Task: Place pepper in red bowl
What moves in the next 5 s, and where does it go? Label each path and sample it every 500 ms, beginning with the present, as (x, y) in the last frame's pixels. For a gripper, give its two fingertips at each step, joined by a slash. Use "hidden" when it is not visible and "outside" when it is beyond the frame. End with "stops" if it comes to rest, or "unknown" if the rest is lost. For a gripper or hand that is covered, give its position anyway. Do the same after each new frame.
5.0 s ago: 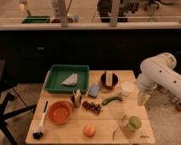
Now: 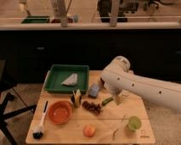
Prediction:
robot's right gripper: (117, 104)/(104, 87) (115, 104)/(102, 87) (112, 103)/(98, 87) (116, 101)/(104, 85) (116, 103)/(106, 87) (115, 104)/(105, 89) (115, 105)/(106, 90) (114, 106)/(105, 90) (113, 106)/(106, 90) (113, 107)/(106, 91) (113, 108)/(106, 92)

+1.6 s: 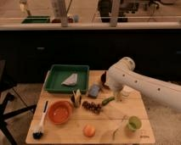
robot's right gripper: (116, 101)/(105, 85) (117, 103)/(106, 87) (115, 105)/(105, 89) (114, 105)/(105, 89) (113, 105)/(105, 90) (113, 106)/(106, 90) (113, 107)/(106, 91) (113, 108)/(106, 92) (113, 108)/(106, 92) (111, 108)/(106, 95) (110, 107)/(107, 96)

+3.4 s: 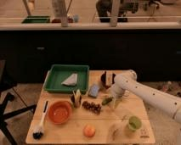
green pepper: (112, 100) (111, 100) (110, 100) (109, 101) (108, 101) (107, 101) (106, 102) (105, 102) (104, 102) (103, 103) (102, 103)
robot's right gripper: (113, 108)/(106, 92) (113, 108)/(106, 92) (111, 107)/(106, 95) (111, 108)/(106, 95) (110, 105)/(107, 99) (109, 103)/(108, 101) (110, 101)/(110, 100) (109, 100)/(109, 99) (107, 100)/(107, 99) (104, 101)/(103, 100) (98, 102)/(98, 101)

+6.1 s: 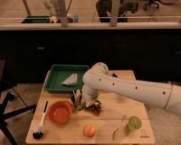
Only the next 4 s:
green pepper: (89, 104) (84, 105) (79, 105) (74, 105) (69, 105) (64, 106) (60, 106) stops
robot's right gripper: (85, 104)/(84, 103) (78, 105)/(77, 104) (71, 106)/(70, 105) (66, 106)/(66, 105) (60, 107)/(59, 105) (58, 106)/(58, 105) (56, 106)/(55, 105) stops

